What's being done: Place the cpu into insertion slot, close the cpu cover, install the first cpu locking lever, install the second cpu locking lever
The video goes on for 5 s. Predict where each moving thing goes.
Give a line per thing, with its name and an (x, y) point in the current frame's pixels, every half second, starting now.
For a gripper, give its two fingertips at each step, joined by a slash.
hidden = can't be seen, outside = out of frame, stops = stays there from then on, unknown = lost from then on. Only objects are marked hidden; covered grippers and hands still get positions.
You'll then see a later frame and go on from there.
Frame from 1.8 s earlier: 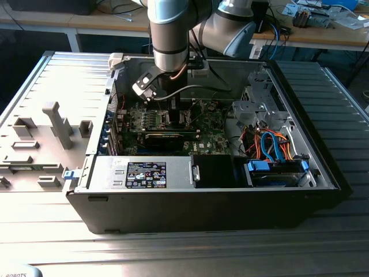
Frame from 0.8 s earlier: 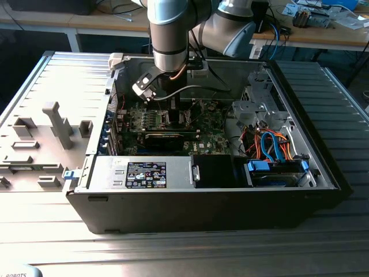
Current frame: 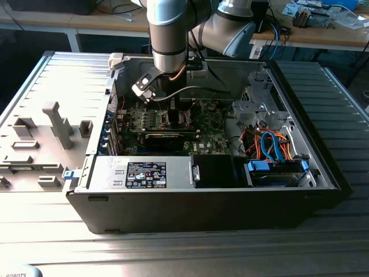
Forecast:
gripper: (175, 126)/(175, 114) (175, 126)/(175, 114) (175, 122)/(175, 110) (176, 119)/(175, 109) (178, 117)/(178, 112) (179, 115)/(179, 115) (180, 110)/(180, 110) (181, 103)/(181, 103) (181, 99)/(181, 98) stops

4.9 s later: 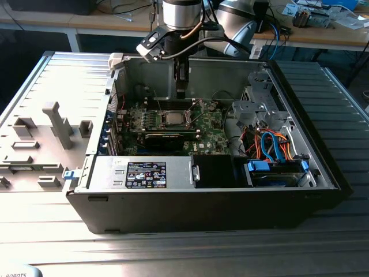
gripper: (181, 99)/(181, 98) (181, 99)/(181, 98) (182, 99)/(182, 98) (186, 96)/(186, 96) (186, 96)/(186, 95) (193, 97)/(193, 97) (204, 100)/(204, 100) (210, 102)/(210, 102) (210, 106)/(210, 106) (205, 107)/(205, 106) (199, 107)/(199, 106)

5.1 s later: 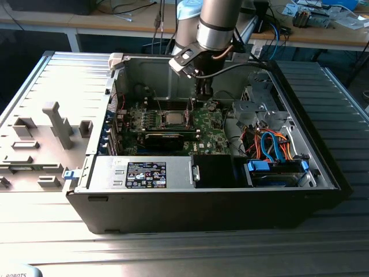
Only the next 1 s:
metal CPU socket cover: (189, 110) (185, 111) (178, 116)
gripper: (198, 107)/(198, 106) (194, 106)/(194, 106) (191, 107)/(191, 107)

